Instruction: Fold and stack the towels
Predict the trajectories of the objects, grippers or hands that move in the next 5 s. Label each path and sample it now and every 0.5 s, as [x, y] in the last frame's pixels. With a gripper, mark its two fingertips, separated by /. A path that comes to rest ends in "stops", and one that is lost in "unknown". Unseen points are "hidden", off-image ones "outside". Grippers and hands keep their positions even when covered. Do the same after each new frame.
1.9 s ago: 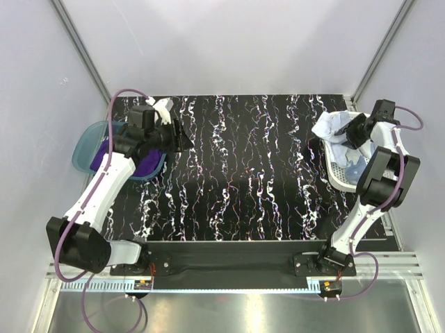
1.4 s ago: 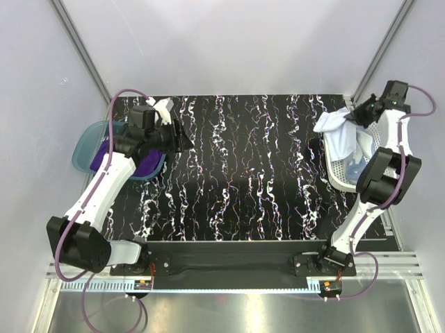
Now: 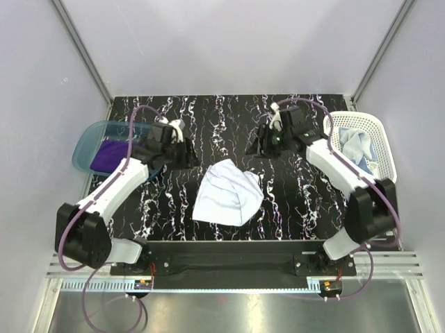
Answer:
white towel: [227, 195] [227, 195] [228, 194] [228, 192] [228, 191] [227, 190] [225, 196] [224, 197] [224, 196] [225, 194] [225, 154]
left gripper: [200, 164]/[190, 166] [215, 168]/[204, 169] [223, 164]/[214, 165] [226, 155]/[221, 156] [230, 146]/[228, 147] [214, 169]/[211, 172] [191, 202]/[188, 207] [189, 206]/[187, 210] [191, 205]/[189, 208] [192, 200]/[190, 203] [191, 148]/[189, 151]
right gripper: [245, 153]/[259, 155] [246, 158]/[257, 159] [247, 158]/[256, 159] [246, 157]/[255, 157] [245, 155]/[255, 154] [253, 143]/[265, 146] [226, 158]/[237, 157] [209, 162]/[219, 160] [210, 162]/[217, 161] [212, 156]/[216, 156] [241, 118]/[243, 120]

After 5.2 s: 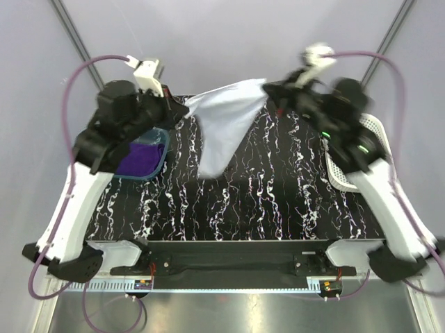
white towel: [224, 120] [249, 143] [242, 153] [231, 157] [229, 163] [229, 174] [228, 176] stops
left gripper: [190, 109]/[188, 112] [193, 113]/[192, 116] [198, 103]/[196, 106] [201, 114]/[198, 115] [199, 130]/[196, 132] [198, 164]/[194, 165] [197, 188]/[191, 187] [195, 183]/[188, 184] [199, 190]/[192, 192] [198, 192]/[191, 193] [195, 192]/[191, 194]
right gripper: [263, 85]/[264, 89] [291, 109]/[293, 112] [269, 92]/[271, 95] [255, 105]/[257, 107] [254, 126]/[256, 128] [253, 164]/[255, 166] [254, 188]/[260, 189] [251, 183]/[258, 187] [251, 192]/[258, 196] stops

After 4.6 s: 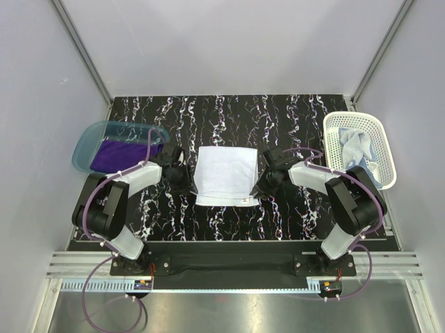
white towel: [226, 176] [226, 176] [226, 176] [226, 176] [227, 176] [229, 179] [231, 184] stops
left gripper: [197, 192]/[191, 194] [194, 192]/[191, 194] [195, 192]/[192, 194] [195, 191]/[192, 193] [198, 185]/[195, 186] [199, 189]/[197, 191] [196, 206]/[193, 207] [199, 205]/[192, 206] [206, 195]/[197, 196] [213, 143]/[205, 143] [211, 156]/[205, 153]
right gripper: [250, 194]/[255, 198] [248, 194]/[254, 198] [248, 193]/[254, 197] [248, 193]/[252, 196] [251, 188]/[253, 190] [256, 194]/[258, 196] [260, 208]/[263, 210] [256, 208]/[262, 210] [251, 201]/[260, 203] [253, 158]/[263, 159] [260, 155]/[268, 155]

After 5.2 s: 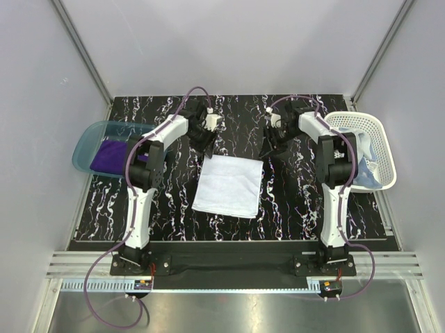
white towel: [229, 186] [229, 186] [231, 183] [233, 177] [233, 171] [231, 174] [230, 179] [230, 184] stops
left gripper: [211, 157]/[204, 154] [209, 156]/[205, 154] [209, 153]/[206, 153] [209, 146]/[207, 146] [208, 141]/[205, 141] [204, 149]/[202, 149] [201, 163]/[198, 163] [200, 181]/[197, 180] [200, 188]/[196, 186] stops
right gripper: [259, 157]/[267, 156] [260, 159]/[264, 159] [261, 155]/[263, 155] [262, 151]/[265, 151] [264, 147]/[267, 147] [263, 155]/[266, 155] [261, 168]/[264, 169] [261, 184]/[264, 184] [261, 191]/[265, 190] [258, 195]/[265, 195] [258, 194]/[266, 194]

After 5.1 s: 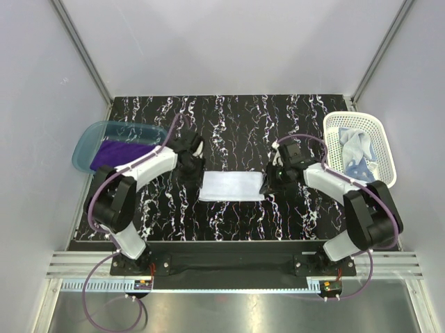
white towel: [232, 187] [232, 187] [232, 187] [232, 187] [203, 175] [165, 158] [147, 150] [135, 154] [128, 155] stops
left gripper: [202, 187]/[195, 185] [206, 189]/[197, 189] [207, 187]/[198, 189] [207, 190]/[201, 189] [180, 169]/[175, 169] [147, 148]/[143, 149] [129, 139]/[124, 140] [119, 142]/[115, 142] [132, 132]/[122, 133] [175, 141]/[164, 143] [197, 153]/[183, 156]
right gripper: [259, 192]/[267, 193] [259, 188]/[268, 188] [258, 186]/[268, 187] [253, 185]/[266, 186] [256, 177]/[268, 179] [256, 175]/[268, 177] [253, 177]/[265, 178] [251, 178]/[263, 178] [251, 173]/[265, 174] [309, 134]/[321, 138] [340, 143]/[348, 150]

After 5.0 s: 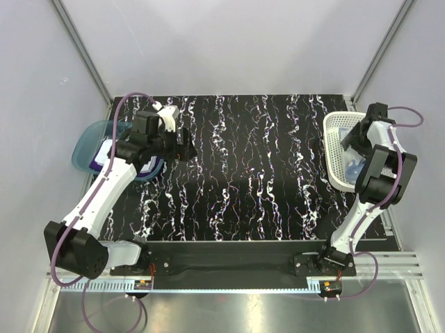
light blue and white towel: [359, 157] [360, 151] [324, 87] [267, 178] [266, 180] [266, 180] [266, 180] [266, 180] [266, 180] [267, 182] [251, 190]
left gripper: [197, 154]/[184, 157] [198, 147]/[184, 150] [202, 142]/[186, 147] [198, 146]/[183, 150] [218, 165]/[205, 165] [232, 173]/[225, 174] [240, 167]/[233, 169] [239, 166]/[234, 169] [240, 167]/[236, 169] [238, 166]/[235, 167] [218, 171]/[215, 171]
right gripper: [341, 144]/[349, 151] [360, 129]/[363, 132] [323, 75]/[326, 78] [267, 184]/[280, 185] [268, 153]/[281, 158] [271, 146]/[281, 149] [285, 148]/[294, 151] [283, 149]/[291, 152] [283, 151]/[288, 153] [282, 156]/[285, 157] [272, 165]/[275, 167]

